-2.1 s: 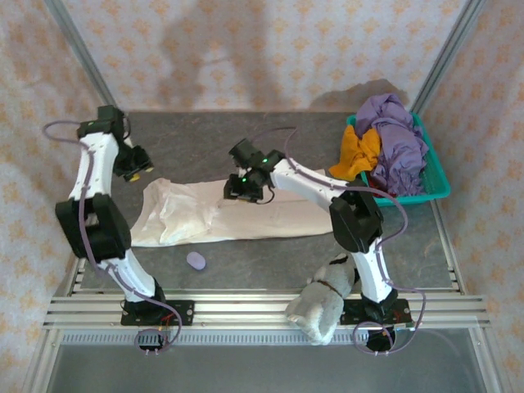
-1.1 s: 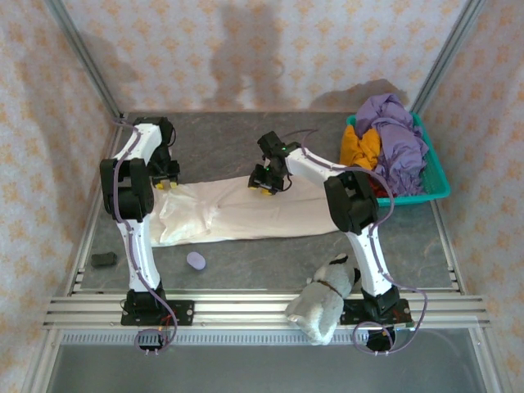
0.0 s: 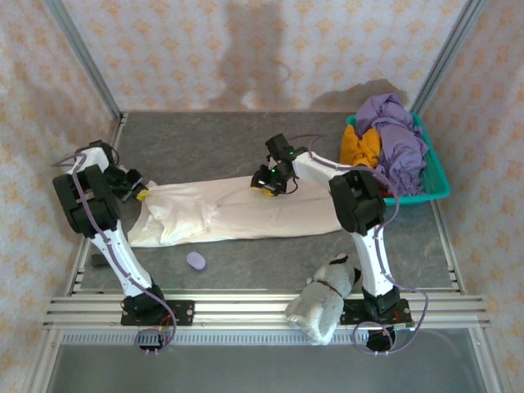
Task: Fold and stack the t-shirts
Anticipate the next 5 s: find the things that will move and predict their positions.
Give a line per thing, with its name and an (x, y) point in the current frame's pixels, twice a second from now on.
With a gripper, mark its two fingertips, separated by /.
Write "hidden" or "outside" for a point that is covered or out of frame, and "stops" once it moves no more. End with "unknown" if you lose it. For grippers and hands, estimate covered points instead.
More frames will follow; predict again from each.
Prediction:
pale pink t-shirt with black print: (238, 210) (239, 210) (239, 210) (239, 210) (239, 210) (240, 211) (240, 211) (241, 211) (246, 208) (252, 205) (259, 201)
robot's left gripper: (146, 195)/(147, 195) (145, 191)/(148, 187) (142, 175)/(148, 169) (151, 185)/(154, 183) (141, 186)/(141, 186) (135, 186)/(142, 179) (143, 192)/(150, 186) (164, 209)/(165, 208) (168, 214)/(168, 213) (175, 177)/(176, 176) (209, 151)/(209, 151)
robot's right gripper: (255, 189)/(264, 193) (256, 189)/(265, 194) (257, 189)/(266, 194) (257, 189)/(266, 194) (258, 190)/(267, 195) (258, 190)/(268, 195) (260, 186)/(271, 192) (259, 187)/(269, 193) (262, 189)/(272, 194) (269, 192)/(279, 197) (279, 207)/(289, 213)

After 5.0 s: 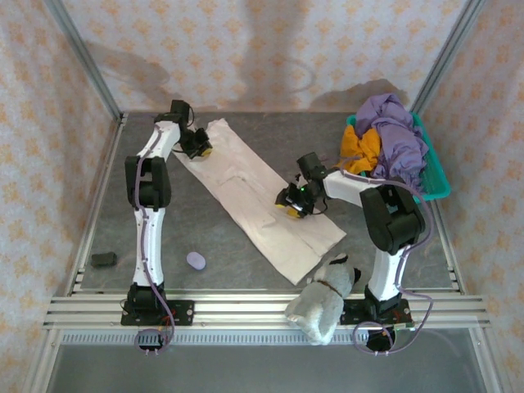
pale pink t-shirt with black print: (259, 201) (262, 203) (262, 203) (263, 199) (265, 190) (259, 195) (255, 200) stops
robot's left gripper: (208, 151)/(209, 151) (209, 135)/(211, 133) (217, 158)/(219, 156) (222, 155)/(224, 153) (230, 142)/(232, 139) (233, 142)/(236, 140) (246, 146)/(249, 143) (244, 140)/(247, 137) (229, 154)/(234, 151) (219, 196)/(225, 194) (212, 241)/(219, 239)
robot's right gripper: (279, 207)/(289, 213) (282, 210)/(292, 216) (280, 202)/(290, 208) (280, 203)/(291, 209) (282, 215)/(293, 221) (266, 228)/(277, 234) (248, 240)/(259, 244) (265, 240)/(278, 245) (270, 252)/(282, 258) (280, 252)/(293, 257) (286, 263)/(296, 265)

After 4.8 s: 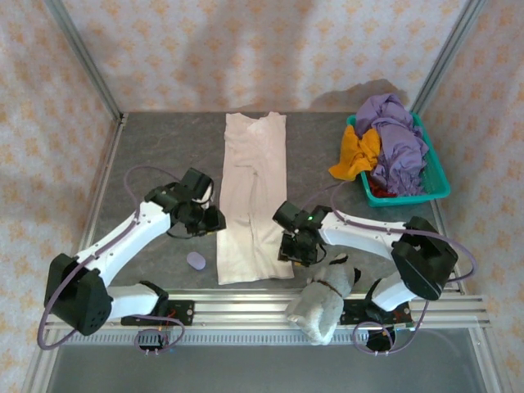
pale pink t-shirt with black print: (255, 201) (255, 201) (255, 201) (255, 201) (255, 200) (254, 183) (254, 173) (254, 169) stops
robot's left gripper: (216, 229)/(222, 227) (212, 254)/(219, 251) (211, 270)/(220, 268) (216, 278)/(222, 276) (221, 274)/(221, 274) (232, 221)/(232, 221) (225, 179)/(225, 179) (222, 171)/(222, 171) (223, 166)/(223, 166) (216, 154)/(221, 149) (219, 175)/(226, 170)
robot's right gripper: (285, 260)/(296, 262) (290, 270)/(299, 273) (290, 273)/(295, 274) (290, 274)/(290, 274) (290, 274)/(290, 274) (285, 226)/(285, 226) (284, 192)/(284, 192) (285, 172)/(285, 172) (284, 167)/(284, 167) (282, 156)/(292, 162) (279, 177)/(290, 183)

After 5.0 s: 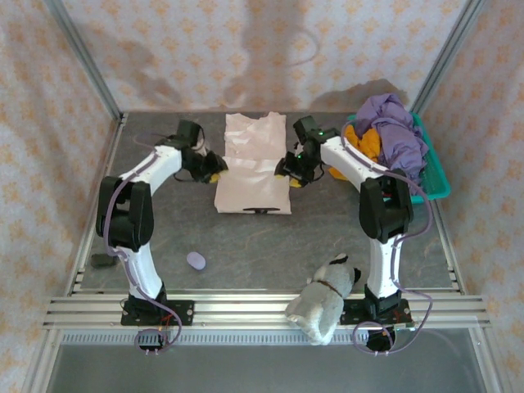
pale pink t-shirt with black print: (254, 165) (255, 167) (250, 185) (250, 185) (250, 185) (250, 185) (250, 185) (250, 188) (250, 195) (250, 199) (251, 190)
robot's left gripper: (220, 176)/(226, 171) (228, 211)/(234, 207) (226, 234)/(233, 230) (212, 239)/(220, 235) (205, 239)/(212, 236) (202, 242)/(209, 239) (208, 238)/(215, 235) (215, 236)/(215, 236) (212, 244)/(212, 244) (210, 245)/(210, 245) (216, 200)/(216, 200)
robot's right gripper: (279, 178)/(290, 183) (274, 204)/(286, 211) (291, 234)/(304, 240) (289, 232)/(301, 237) (286, 232)/(295, 236) (285, 236)/(290, 239) (287, 236)/(287, 236) (287, 236)/(287, 236) (290, 242)/(290, 242) (288, 245)/(288, 245) (283, 207)/(283, 207)

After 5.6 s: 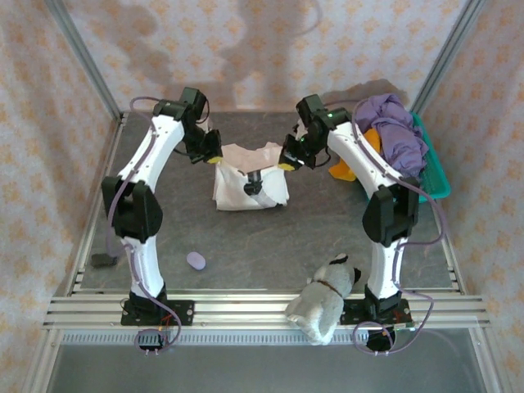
pale pink t-shirt with black print: (251, 178) (253, 170) (255, 165) (254, 168) (250, 178) (242, 200) (238, 201) (235, 202) (232, 204) (228, 208) (226, 210)
robot's left gripper: (219, 159)/(219, 159) (218, 140)/(223, 134) (211, 138)/(219, 127) (238, 170)/(248, 161) (230, 192)/(242, 184) (214, 212)/(230, 205) (181, 201)/(197, 191) (179, 208)/(195, 199) (194, 212)/(211, 204) (189, 210)/(206, 201) (192, 211)/(211, 206)
robot's right gripper: (282, 167)/(282, 167) (281, 130)/(289, 138) (283, 145)/(299, 156) (269, 158)/(284, 169) (276, 201)/(293, 211) (276, 196)/(295, 205) (265, 199)/(283, 206) (250, 218)/(267, 225) (255, 210)/(274, 217) (242, 217)/(260, 223) (252, 197)/(270, 205)

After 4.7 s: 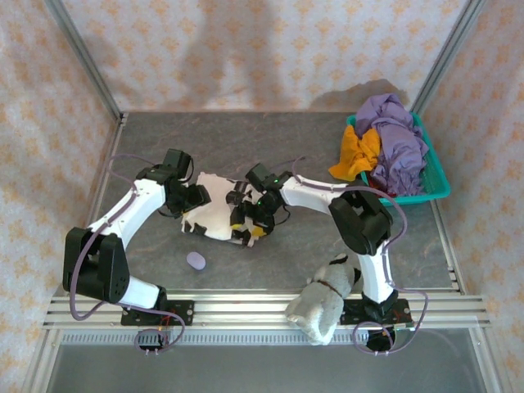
pale pink t-shirt with black print: (226, 210) (226, 210) (218, 200) (204, 184) (183, 162) (163, 151) (153, 145) (154, 148) stops
robot's left gripper: (188, 211)/(205, 203) (201, 208)/(223, 205) (211, 211)/(238, 213) (191, 190)/(218, 191) (165, 163)/(191, 165) (145, 154)/(171, 156) (135, 147)/(161, 147) (143, 145)/(168, 149) (139, 147)/(164, 153) (129, 116)/(160, 115) (139, 162)/(169, 157)
robot's right gripper: (235, 227)/(253, 233) (269, 186)/(287, 195) (282, 193)/(301, 202) (288, 192)/(307, 200) (286, 189)/(308, 198) (278, 183)/(302, 193) (275, 179)/(299, 189) (276, 177)/(300, 188) (275, 178)/(300, 188) (284, 161)/(311, 169) (338, 169)/(371, 173)

